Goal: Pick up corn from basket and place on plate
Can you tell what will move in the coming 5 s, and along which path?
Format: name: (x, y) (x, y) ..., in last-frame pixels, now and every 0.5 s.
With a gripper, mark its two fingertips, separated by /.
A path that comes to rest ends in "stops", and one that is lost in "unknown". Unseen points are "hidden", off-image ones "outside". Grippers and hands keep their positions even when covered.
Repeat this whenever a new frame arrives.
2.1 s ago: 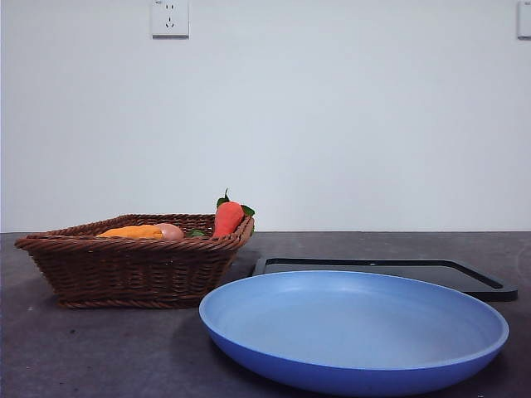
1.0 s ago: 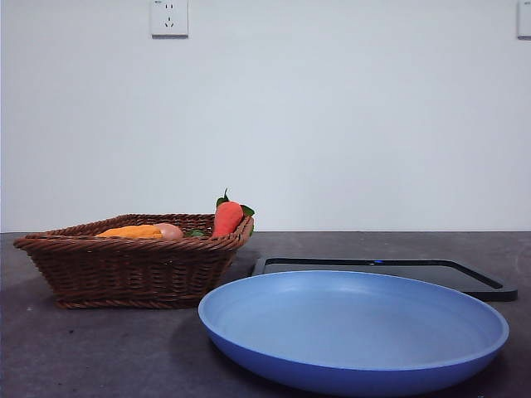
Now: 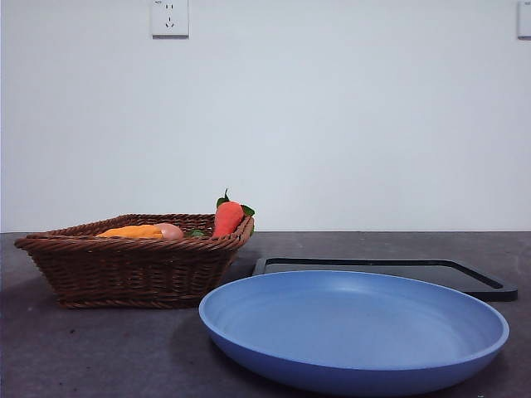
blue plate: (353, 332) (353, 332) (353, 332) (353, 332) (361, 330) (372, 173) (391, 128) (395, 124) (394, 122) (363, 166) (330, 188)
orange corn cob: (130, 237) (130, 237) (130, 237) (130, 237) (130, 237) (130, 237) (130, 237) (130, 237) (123, 233) (196, 98) (310, 155)
left gripper: outside outside outside outside outside (46, 112)/(109, 86) (93, 190)/(150, 188) (108, 233)/(163, 236) (107, 235)/(150, 240) (176, 95)/(229, 98) (293, 155)/(349, 154)
right gripper: outside outside (460, 166)/(500, 196) (435, 283)/(470, 292) (449, 308)/(462, 311) (451, 158)/(459, 163) (471, 115)/(479, 121) (475, 110)/(483, 116) (473, 110)/(481, 115) (441, 156)/(449, 161) (410, 186)/(420, 190)

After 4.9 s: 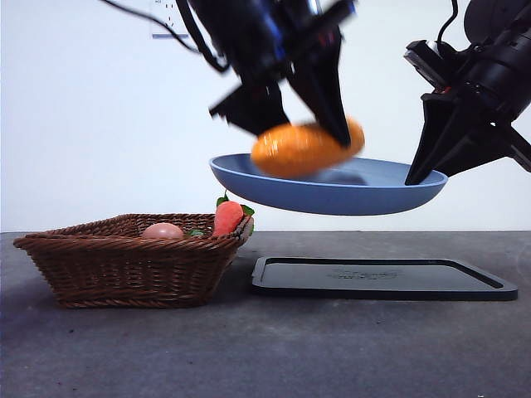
blue plate: (329, 184) (334, 201) (334, 189) (354, 196) (362, 241) (375, 261) stops
orange corn cob: (308, 148) (318, 184) (309, 166) (372, 183) (373, 231) (384, 254) stops
left gripper: (290, 148)/(347, 145) (302, 183)/(359, 186) (298, 143)/(351, 133) (272, 68)/(315, 43) (260, 44)/(303, 18) (253, 37)/(296, 11) (235, 45)/(274, 21) outside outside outside outside
right gripper: (409, 184)/(419, 188) (413, 192)/(423, 195) (414, 187)/(424, 191) (439, 190)/(448, 195) (435, 236)/(443, 240) (446, 258)/(454, 262) (453, 161)/(487, 177) outside outside outside outside

